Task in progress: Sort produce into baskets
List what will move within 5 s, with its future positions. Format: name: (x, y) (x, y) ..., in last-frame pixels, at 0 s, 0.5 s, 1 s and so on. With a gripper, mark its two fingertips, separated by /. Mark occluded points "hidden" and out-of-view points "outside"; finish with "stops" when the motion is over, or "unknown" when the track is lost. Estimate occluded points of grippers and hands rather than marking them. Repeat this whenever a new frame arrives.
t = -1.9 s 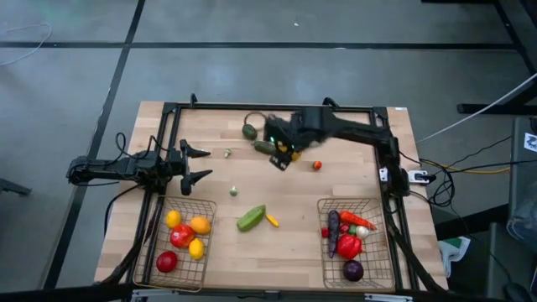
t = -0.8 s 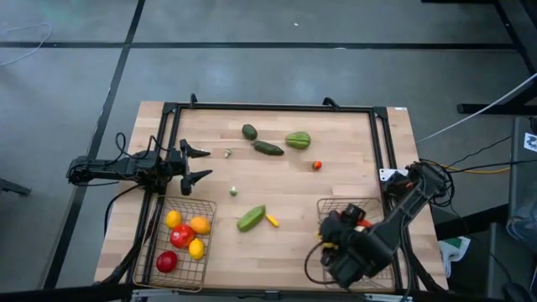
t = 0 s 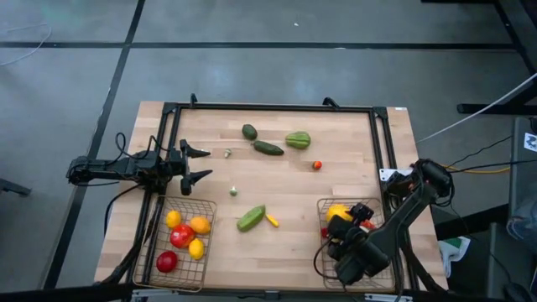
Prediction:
yellow bell pepper: (339, 214) (351, 221) (352, 224) (352, 223) (352, 223) (352, 223) (352, 223) (352, 223) (352, 223) (353, 224) (357, 229)
long light green gourd: (251, 218) (251, 218) (251, 218) (251, 218) (250, 217) (251, 217) (251, 216) (275, 217) (300, 218) (322, 221) (333, 230)
robot's right gripper: (332, 233)/(345, 213) (309, 225)/(320, 199) (269, 225)/(267, 198) (254, 228)/(246, 206) (252, 225)/(244, 204) (252, 224)/(247, 207) (253, 221)/(250, 210) (271, 213)/(269, 200) (307, 213)/(310, 199) (325, 228)/(331, 215) (333, 238)/(340, 225)

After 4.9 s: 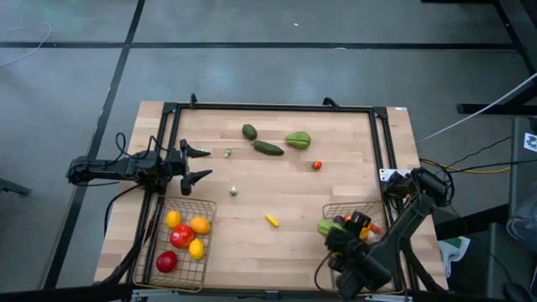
long light green gourd: (333, 230) (334, 231) (341, 240) (344, 242) stops
robot's right gripper: (334, 237)/(340, 225) (334, 238)/(340, 225) (343, 246)/(348, 233) (348, 250)/(357, 229) (323, 239)/(333, 216) (283, 217)/(293, 195) (262, 176)/(274, 158) (249, 154)/(260, 137) (256, 153)/(265, 139) (259, 151)/(265, 140) (262, 151)/(266, 144)

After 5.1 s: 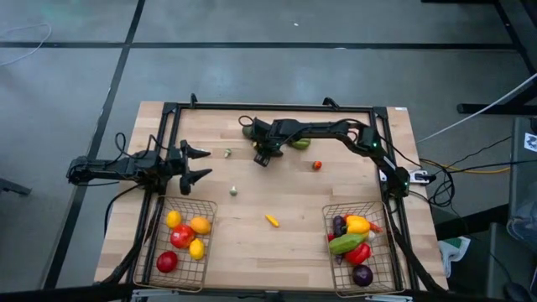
dark green cucumber: (268, 149) (270, 154) hidden hidden hidden (348, 222) (347, 221) (346, 219) stops
robot's left gripper: (211, 155)/(212, 170) (206, 147)/(207, 163) (208, 143)/(208, 159) (232, 140)/(234, 156) (252, 147)/(255, 162) (251, 140)/(256, 155) (251, 116)/(260, 129) (256, 114)/(261, 129) (251, 114)/(254, 130) (253, 125)/(255, 140) (252, 122)/(254, 137)
robot's right gripper: (262, 151)/(266, 145) (264, 157)/(266, 150) (275, 197)/(275, 188) (304, 231)/(303, 221) (333, 249)/(330, 239) (352, 227)/(352, 217) (355, 224)/(355, 215) (352, 222)/(352, 213) (352, 225)/(352, 209) (351, 228)/(351, 208) (348, 232)/(348, 211)

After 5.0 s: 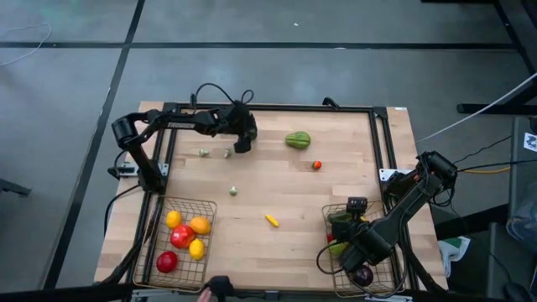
dark green avocado: hidden hidden hidden hidden (248, 151) hidden (248, 162) (248, 172) stops
robot's left gripper: (252, 122)/(254, 137) (251, 123)/(257, 136) (250, 127)/(255, 139) (251, 136)/(253, 149) (251, 146)/(251, 159) (250, 153)/(255, 163) (250, 158)/(258, 164) (254, 165)/(261, 171) (258, 160)/(262, 168) (253, 163)/(252, 175) (253, 165)/(252, 178)

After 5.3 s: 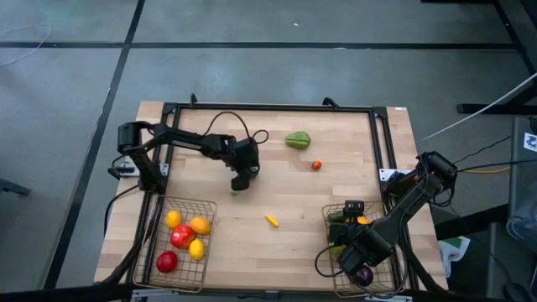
yellow lemon: (196, 248) (196, 248) (196, 248) (196, 253) (196, 253) (196, 253) (196, 253) (193, 258) (186, 267) stops
robot's left gripper: (251, 168)/(251, 180) (250, 170)/(251, 180) (245, 170)/(245, 180) (216, 197)/(215, 209) (213, 194)/(212, 207) (197, 212)/(198, 225) (190, 220)/(191, 234) (189, 219)/(190, 237) (190, 220)/(192, 238) (197, 226)/(199, 244) (200, 222)/(201, 240)
robot's right gripper: (344, 237)/(344, 216) (344, 237)/(344, 216) (344, 237)/(344, 216) (342, 235)/(342, 214) (338, 234)/(339, 214) (338, 235)/(339, 215) (337, 235)/(338, 215) (337, 235)/(338, 215) (330, 232)/(331, 211) (306, 188)/(307, 167) (297, 155)/(303, 136)

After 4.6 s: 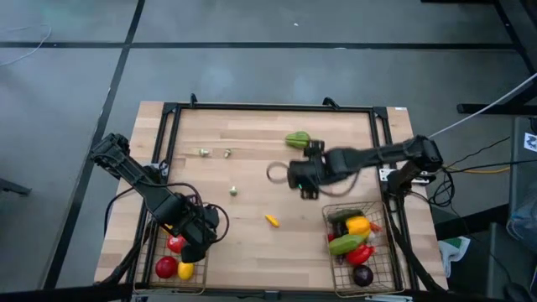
ridged green chayote: (298, 140) (298, 140) (298, 140) (298, 140) (298, 140) (298, 140) (298, 140) (296, 140) hidden hidden (333, 226)
robot's left gripper: (198, 225)/(200, 242) (200, 222)/(201, 240) (202, 219)/(203, 237) (203, 218)/(204, 236) (204, 217)/(205, 235) (205, 215)/(207, 233) (206, 214)/(208, 232) (206, 214)/(208, 232) (213, 206)/(215, 223) (229, 200)/(229, 218) (234, 199)/(234, 216)
robot's right gripper: (302, 178)/(304, 158) (298, 154)/(303, 136) (297, 138)/(303, 119) (293, 142)/(298, 124) (297, 144)/(300, 127) (299, 143)/(302, 127) (300, 148)/(303, 133) (300, 147)/(303, 135) (304, 155)/(306, 141) (309, 191)/(310, 174) (338, 236)/(337, 216)

